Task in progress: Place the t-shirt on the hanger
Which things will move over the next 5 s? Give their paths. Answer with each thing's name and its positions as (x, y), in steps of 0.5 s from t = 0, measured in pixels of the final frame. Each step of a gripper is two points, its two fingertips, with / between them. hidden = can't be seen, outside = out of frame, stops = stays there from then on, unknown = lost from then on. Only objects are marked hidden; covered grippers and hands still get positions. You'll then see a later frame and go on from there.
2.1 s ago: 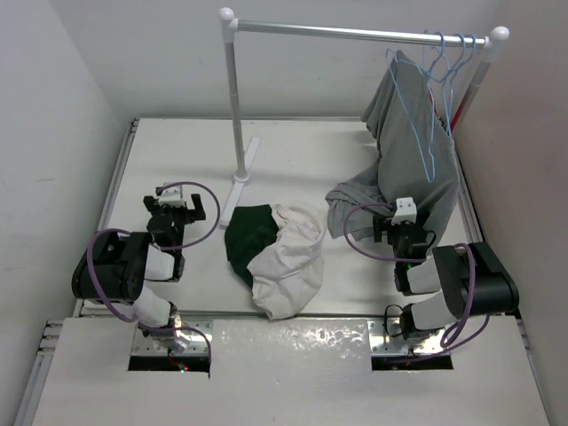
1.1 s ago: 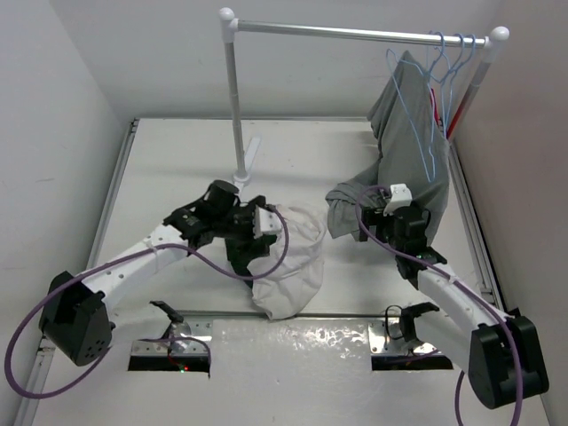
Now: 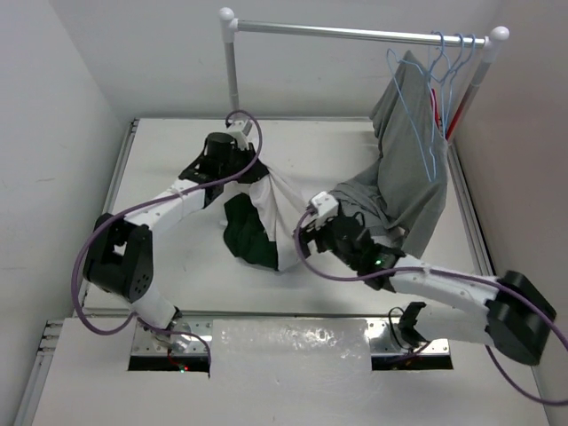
white t-shirt with green sleeves: (266, 222) (268, 217) (271, 211) (279, 222) (287, 233) (269, 228) (264, 239) (262, 239) (262, 239) (262, 239) (277, 242)
robot's left gripper: (267, 170)/(268, 170) (258, 171)/(259, 171) (228, 140)/(229, 141) (227, 179)/(228, 180) (266, 189)/(266, 190) (200, 169)/(222, 191) (131, 157)/(165, 171) (213, 174)/(227, 192) (271, 258)/(267, 291) (262, 251)/(262, 254) (245, 189)/(245, 190)
robot's right gripper: (295, 234)/(319, 215) (286, 231)/(287, 230) (301, 192)/(302, 191) (309, 195)/(310, 195) (342, 207)/(342, 207) (280, 176)/(281, 175) (208, 252)/(223, 224) (305, 224)/(306, 224) (319, 241)/(334, 235) (312, 250)/(316, 248) (326, 231)/(327, 230)

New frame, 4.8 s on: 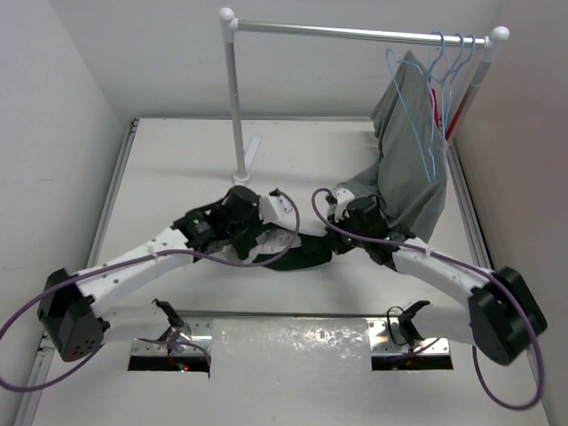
white t-shirt with green sleeves: (273, 239) (286, 250) (291, 260) (289, 258) (288, 256) (288, 255) (287, 255) (287, 252) stops
robot's left gripper: (245, 211)/(246, 212) (218, 171)/(219, 173) (232, 210)/(233, 211) (231, 196)/(238, 204) (258, 206)/(264, 228) (243, 221)/(244, 225) (230, 209)/(231, 210) (252, 199)/(253, 200) (264, 193)/(265, 194) (268, 195)/(269, 196) (270, 200)/(271, 201)
robot's right gripper: (324, 242)/(325, 242) (339, 221)/(340, 221) (333, 233)/(336, 232) (323, 205)/(334, 199) (306, 222)/(315, 214) (297, 235)/(313, 220) (308, 232)/(308, 231) (320, 231)/(321, 231) (309, 201)/(330, 189) (282, 205)/(298, 193) (274, 199)/(290, 191)

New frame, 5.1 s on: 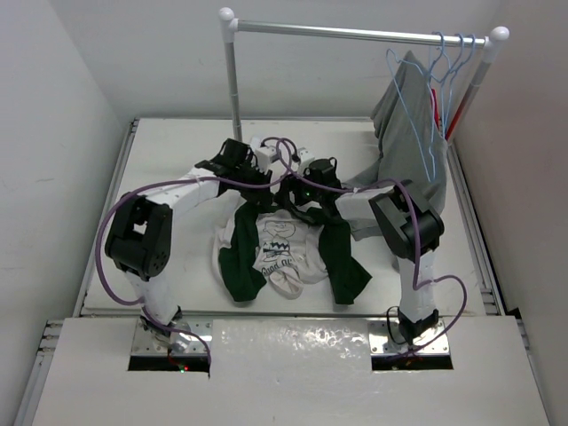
blue wire hanger: (420, 105) (420, 105) (420, 105) (421, 105) (424, 104) (423, 105) (423, 105) (421, 105) (414, 101) (407, 95) (381, 105)
robot's left gripper: (271, 201)/(272, 201) (264, 200)/(264, 201) (266, 196)/(267, 196) (264, 195)/(265, 195) stops
robot's right gripper: (276, 199)/(292, 191) (307, 187)/(329, 185) (301, 189)/(325, 174) (348, 121)/(374, 108) (406, 100)/(431, 96) (409, 101)/(433, 97) (423, 99)/(445, 95) (422, 109)/(438, 107) (427, 108)/(428, 108) (419, 102)/(420, 102) (407, 107)/(407, 107)

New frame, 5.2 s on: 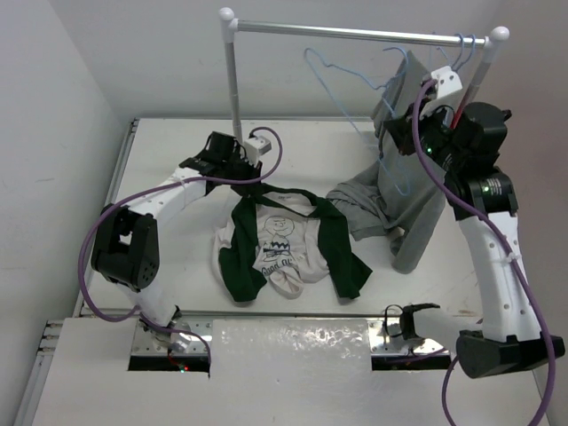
blue wire hanger: (369, 109) (324, 175) (330, 207) (322, 213) (314, 211) (309, 217) (302, 231) (302, 233) (302, 230) (298, 212) (288, 188)
robot's left gripper: (262, 191)/(263, 191) (257, 182)/(258, 183) (256, 183)/(257, 184) (258, 184)/(259, 185) (267, 185)/(267, 186) (285, 204)/(285, 205) (271, 209)/(276, 227) (257, 190)/(263, 218) (276, 204)/(278, 219) (274, 208)/(274, 210) (258, 193)/(259, 194)
robot's right gripper: (386, 121)/(386, 121) (347, 204)/(348, 204) (345, 209)/(345, 209) (336, 215)/(336, 214) (321, 211)/(321, 210) (313, 212)/(313, 211) (307, 228)/(307, 227) (305, 226)/(305, 226) (302, 222)/(303, 221) (303, 209)/(304, 208) (302, 166)/(329, 152)

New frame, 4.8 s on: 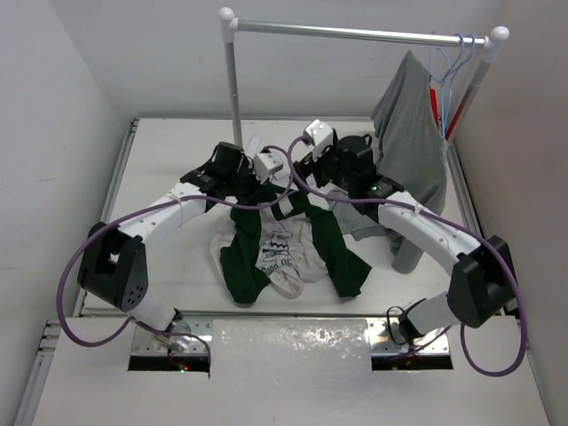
white t-shirt with green sleeves: (286, 247) (286, 245) (286, 245) (287, 246) (289, 248) (288, 248) (288, 256) (288, 255) (300, 247) (320, 234) (326, 232)
blue wire hanger: (291, 189) (282, 186) (282, 186) (283, 192) (286, 203) (286, 204) (292, 220) (295, 219) (306, 207) (325, 186) (332, 184)
robot's left gripper: (262, 195)/(262, 196) (259, 194)/(260, 195) (261, 195)/(262, 196) (253, 196)/(254, 197) (251, 211)/(251, 212) (260, 210)/(260, 211) (269, 225)/(269, 226) (264, 217)/(264, 218) (236, 192)/(241, 216) (236, 209)/(246, 233) (261, 209)/(274, 225)
robot's right gripper: (291, 176)/(315, 154) (304, 193)/(320, 191) (293, 199)/(308, 199) (324, 206)/(324, 206) (343, 196)/(343, 196) (306, 192)/(320, 183) (299, 212)/(307, 191) (296, 221)/(296, 220) (322, 212)/(322, 211) (339, 182)/(339, 181) (342, 182)/(342, 181)

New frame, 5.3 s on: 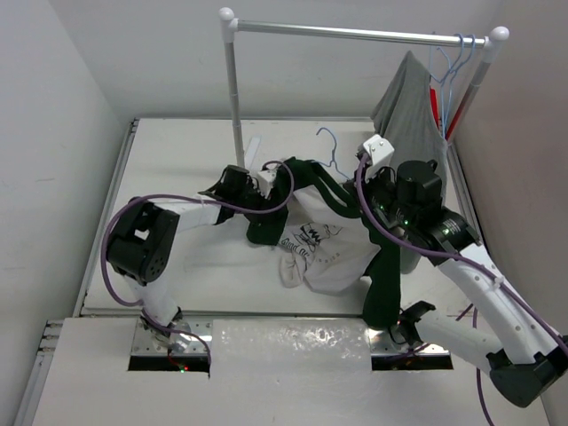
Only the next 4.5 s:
white t-shirt with green sleeves: (328, 232) (332, 225) (353, 203) (373, 186) (370, 176) (364, 173) (373, 169) stops
blue wire hanger: (335, 184) (356, 180) (385, 141) (409, 100) (411, 91) (405, 96) (405, 101) stops
robot's left gripper: (273, 217)/(274, 218) (252, 192)/(254, 193) (234, 152)/(256, 172) (231, 158)/(252, 179) (232, 167)/(253, 187) (232, 172)/(252, 193) (231, 173)/(251, 195) (211, 175)/(236, 189) (189, 198)/(216, 207) (186, 195)/(213, 204)
robot's right gripper: (345, 182)/(346, 182) (363, 184)/(364, 183) (393, 147)/(394, 147) (424, 106)/(425, 106) (414, 79)/(415, 79) (407, 99)/(408, 99) (392, 118)/(437, 114) (339, 169)/(366, 148) (333, 238)/(362, 226) (349, 247)/(377, 236)

